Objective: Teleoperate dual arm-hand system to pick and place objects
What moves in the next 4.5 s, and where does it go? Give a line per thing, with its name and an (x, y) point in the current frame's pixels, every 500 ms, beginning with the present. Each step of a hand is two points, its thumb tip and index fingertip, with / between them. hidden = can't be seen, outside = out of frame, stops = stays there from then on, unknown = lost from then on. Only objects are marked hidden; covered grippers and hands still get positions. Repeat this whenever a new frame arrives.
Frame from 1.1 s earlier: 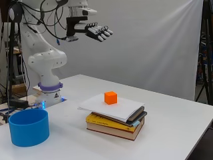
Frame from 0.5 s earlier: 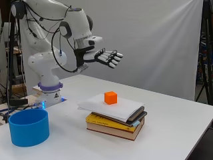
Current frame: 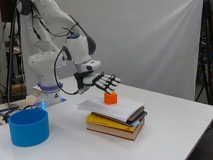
orange cube: (111, 98) (109, 83) (106, 69) (94, 65) (65, 78) (37, 91) (29, 107) (32, 124) (32, 127) (32, 127)
five-fingered robot hand: (109, 83)/(120, 81) (107, 73)/(116, 72) (105, 64)/(111, 63) (93, 63)/(96, 63) (67, 75)/(66, 78) (42, 87)/(35, 93) (36, 94)/(26, 102) (43, 95)/(31, 107) (66, 66)/(59, 74) (91, 26)/(99, 27)

